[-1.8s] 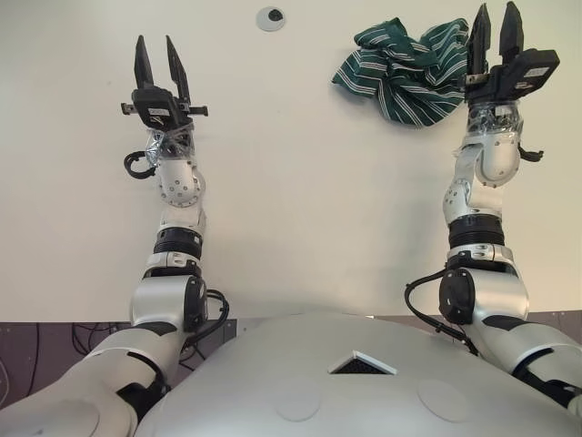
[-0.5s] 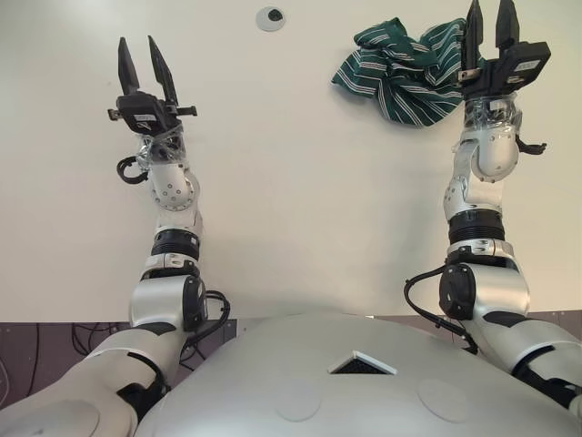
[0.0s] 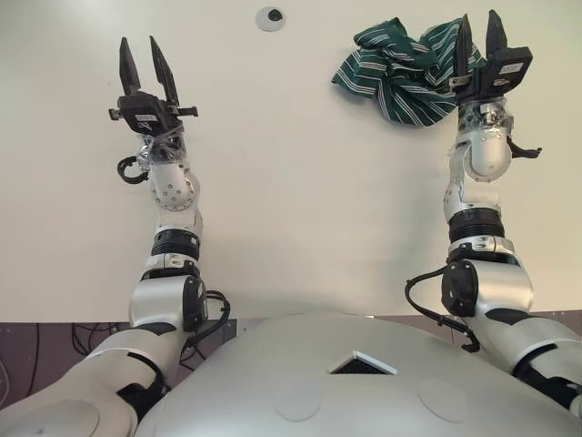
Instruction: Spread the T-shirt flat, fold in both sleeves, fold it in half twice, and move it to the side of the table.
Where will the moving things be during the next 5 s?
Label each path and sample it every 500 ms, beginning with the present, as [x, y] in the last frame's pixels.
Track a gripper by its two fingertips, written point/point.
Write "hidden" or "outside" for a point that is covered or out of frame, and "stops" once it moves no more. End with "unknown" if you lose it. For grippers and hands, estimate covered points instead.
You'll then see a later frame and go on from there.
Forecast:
green striped T-shirt: [409, 71] [409, 71] [345, 140] [339, 196] [338, 208] [338, 208] [338, 208] [335, 206] [325, 196] [304, 167] [312, 180]
left gripper: [125, 37]/[151, 36] [146, 23]/[175, 23] [148, 16]/[177, 17] [209, 54]/[231, 64] [246, 135]/[259, 154] [263, 190]/[270, 214] [267, 195]/[270, 208] [266, 185]/[266, 190] [257, 144]/[257, 148] [255, 78]/[253, 83] [266, 116]/[264, 120]
right gripper: [466, 14]/[492, 10] [437, 80]/[457, 63] [375, 158]/[380, 134] [369, 205]/[375, 182] [367, 215]/[373, 193] [366, 216]/[371, 193] [367, 215]/[372, 192] [380, 198]/[388, 170] [404, 151]/[418, 115] [395, 92]/[416, 65] [364, 159]/[370, 131]

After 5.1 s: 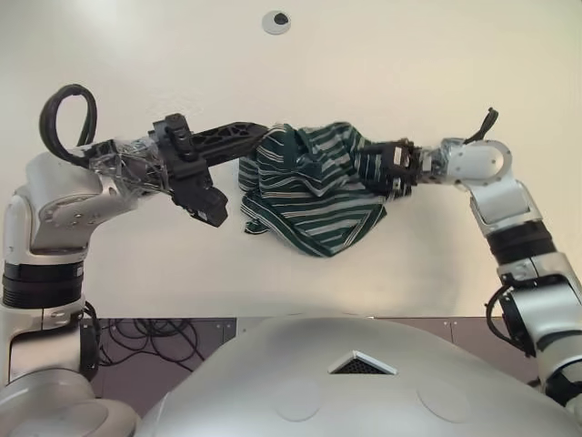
green striped T-shirt: [316, 185] [308, 226] [308, 226] [309, 226] [305, 210] [286, 131] [269, 50] [255, 17] [272, 17] [293, 38] [294, 45]
left gripper: [268, 128]/[266, 132] [239, 115]/[238, 118] [243, 115]/[242, 118] [246, 115]/[244, 118] [247, 114]/[246, 117] outside outside outside outside outside outside
right gripper: [356, 178]/[358, 150] [349, 224]/[351, 187] [356, 184]/[364, 163] [350, 194]/[358, 179] [348, 196]/[352, 189] outside outside outside outside outside outside

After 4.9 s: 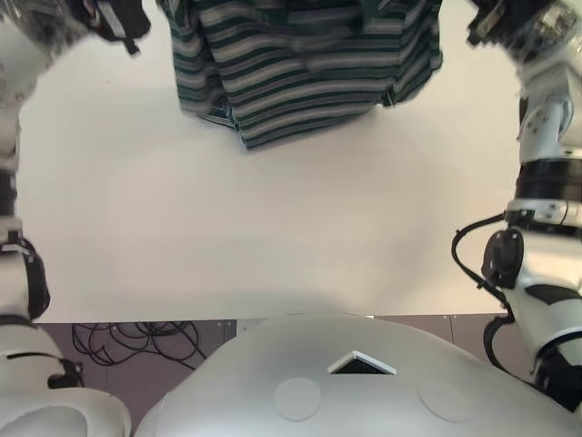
green striped T-shirt: [300, 50] [271, 23] [285, 17] [298, 11] [303, 80] [295, 185] [289, 207] [286, 220] [286, 219] [286, 218] [288, 198]
left gripper: outside outside outside outside outside [233, 286]/[232, 291] [229, 318]/[228, 325] [227, 300]/[227, 309] [228, 204]/[232, 218] [228, 108]/[237, 127] [209, 49]/[225, 65]
right gripper: outside outside outside outside outside [390, 249]/[391, 243] [395, 267]/[397, 259] [390, 252]/[393, 240] [368, 187]/[374, 168] [346, 123]/[356, 96] [346, 107]/[358, 85]

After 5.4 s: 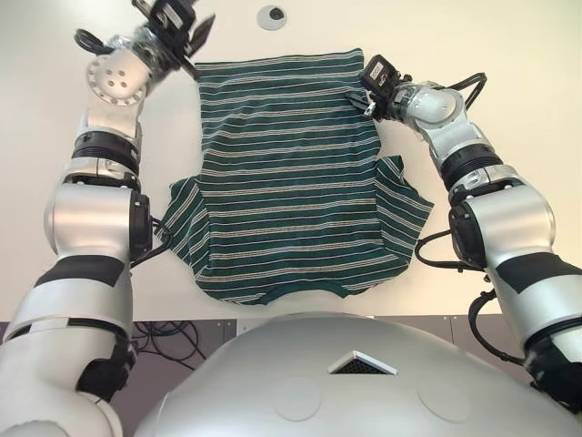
left gripper: [194, 2]/[215, 15] [156, 216]/[165, 229] [160, 230]/[169, 242] [167, 226]/[174, 235] [174, 222]/[177, 225] [208, 200]/[211, 206] [246, 185]/[252, 195] [231, 136]/[250, 153] [188, 71]/[226, 93] [178, 51]/[218, 70] [180, 42]/[221, 61]
right gripper: [346, 95]/[359, 76] [372, 73]/[388, 52] [366, 83]/[382, 63] [367, 83]/[383, 62] [368, 81]/[384, 62] [374, 85]/[390, 66] [390, 87]/[408, 69] [410, 136]/[426, 121] [426, 203]/[438, 192] [423, 208]/[431, 200] [415, 211]/[416, 207]

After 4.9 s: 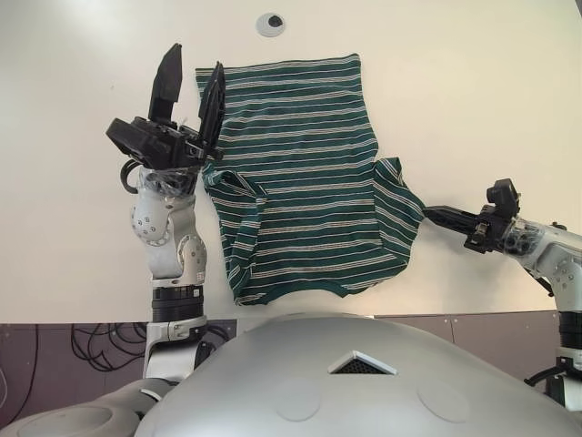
green striped T-shirt: [301, 179] [297, 179] [294, 178] [293, 178] [293, 179] [294, 179] [294, 179] [296, 191] [300, 211] [300, 191] [296, 162]
left gripper: [179, 43]/[220, 62] [183, 39]/[223, 58] [187, 36]/[226, 54] [199, 94]/[228, 114] [214, 167]/[229, 192] [228, 239]/[231, 269] [242, 261]/[239, 286] [239, 277]/[236, 297] [226, 300]/[224, 314] [217, 213]/[218, 223] [208, 113]/[217, 119]
right gripper: [422, 212]/[424, 208] [385, 207]/[387, 203] [348, 201]/[349, 197] [356, 217]/[359, 205] [376, 239]/[380, 218] [396, 260]/[400, 230] [390, 273]/[392, 240] [397, 282]/[397, 255] [416, 291]/[415, 275] [399, 208]/[400, 198] [366, 111]/[373, 104]

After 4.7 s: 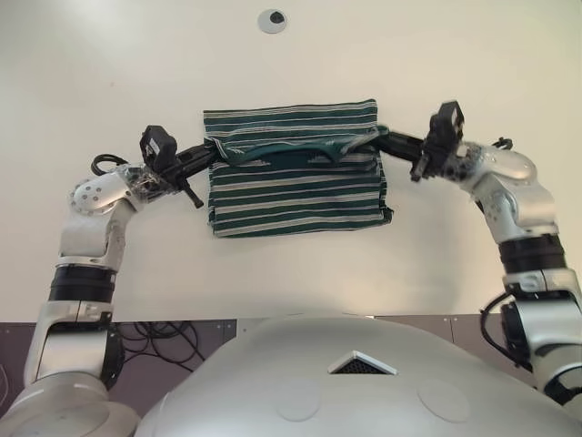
green striped T-shirt: [296, 169] [296, 157] [298, 160] [300, 162] [312, 161] [312, 161] [311, 161] [310, 161] [313, 183] [315, 204] [318, 213]
left gripper: [216, 146]/[219, 153] [204, 91]/[216, 96] [238, 140]/[246, 155] [273, 188]/[276, 213] [217, 109]/[218, 130] [227, 210]/[233, 233] [253, 215]/[255, 238] [278, 219]/[277, 242] [270, 244]/[269, 262] [263, 268]/[261, 283] [254, 242]/[253, 253]
right gripper: [373, 142]/[376, 135] [361, 91]/[372, 84] [364, 126]/[371, 107] [366, 161]/[371, 130] [347, 242]/[348, 210] [414, 228]/[419, 199] [396, 222]/[398, 193] [378, 216]/[376, 187] [385, 233]/[385, 213] [392, 251]/[393, 239] [388, 229]/[389, 220]

